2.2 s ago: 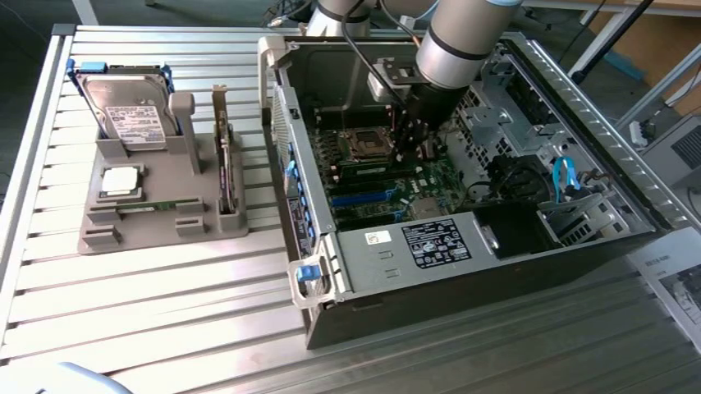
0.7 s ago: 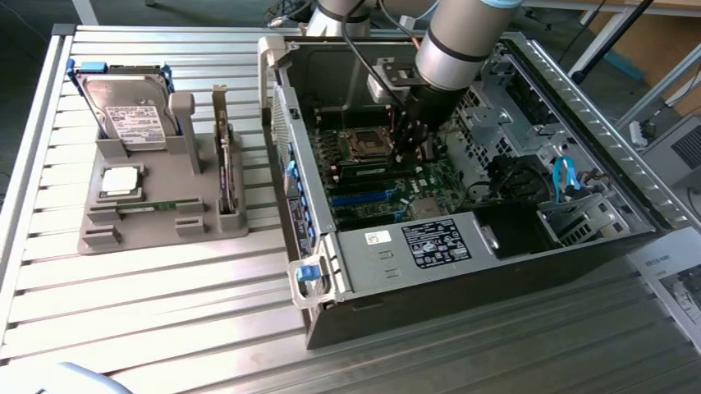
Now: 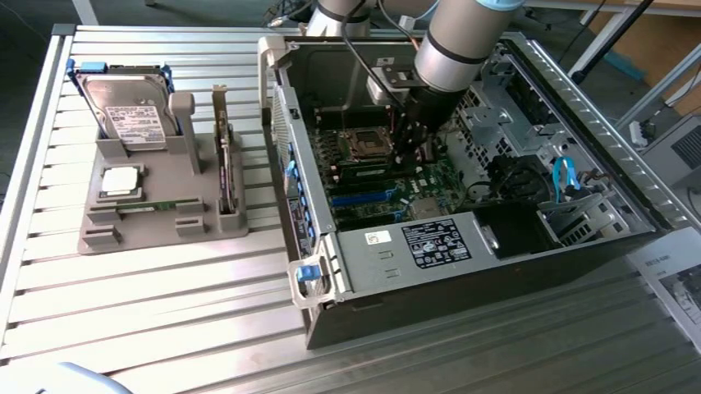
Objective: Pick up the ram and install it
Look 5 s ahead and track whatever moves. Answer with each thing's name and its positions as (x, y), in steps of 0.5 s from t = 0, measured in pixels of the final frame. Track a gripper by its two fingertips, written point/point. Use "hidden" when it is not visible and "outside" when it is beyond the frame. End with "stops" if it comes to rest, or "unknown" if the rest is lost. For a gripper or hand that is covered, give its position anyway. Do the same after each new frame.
gripper: (394, 167)/(394, 168) (393, 167)/(394, 170) (396, 155)/(399, 163) (398, 149)/(402, 157) (400, 145)/(403, 153) (402, 141)/(405, 148) (404, 135)/(407, 143) (405, 131)/(409, 139) (407, 127)/(411, 135) (408, 124)/(412, 132) (410, 121)/(414, 129)

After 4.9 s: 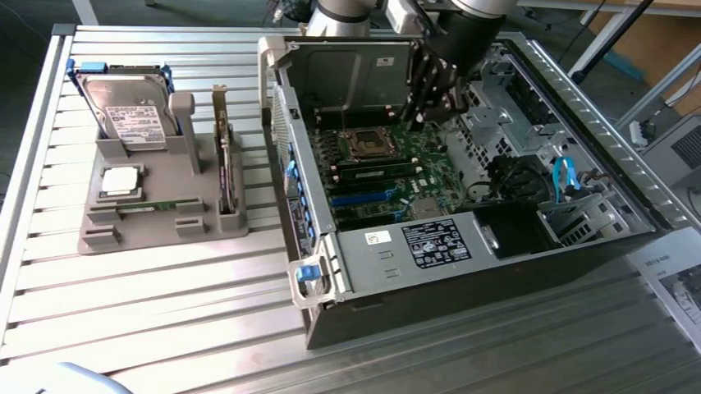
gripper: (409, 121)/(413, 129) (411, 118)/(415, 126) (412, 116)/(416, 124) (412, 116)/(416, 123) (412, 116)/(416, 123) (413, 119)/(414, 120) (414, 119)/(414, 119) (414, 119)/(414, 119) (417, 119)/(417, 119) (422, 119)/(422, 119) (426, 118)/(426, 118)

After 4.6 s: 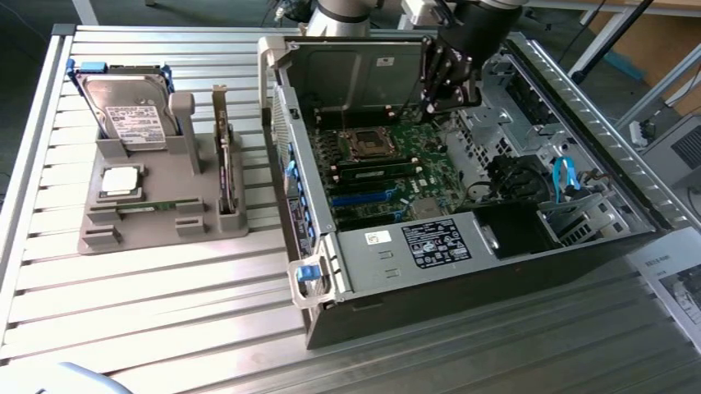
gripper: (423, 119)/(423, 119) (427, 118)/(427, 118) (431, 118)/(431, 118) (434, 118)/(434, 118) (438, 117)/(438, 118) (440, 117)/(440, 117) (440, 118)/(440, 118) (438, 121)/(438, 121) (437, 124)/(437, 125) (436, 128)/(436, 128) (434, 131)/(434, 131)

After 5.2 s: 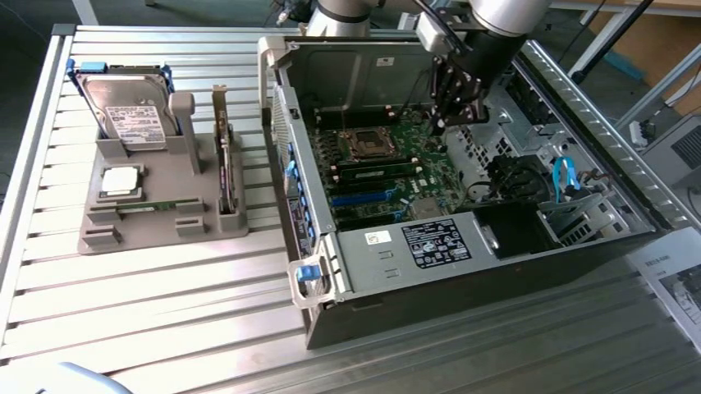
gripper: (434, 132)/(434, 132) (433, 134)/(433, 134) (432, 137)/(432, 137) (431, 139)/(431, 139) (430, 141)/(430, 142) (429, 143)/(429, 144) (429, 145)/(429, 146) (427, 148)/(427, 148) stops

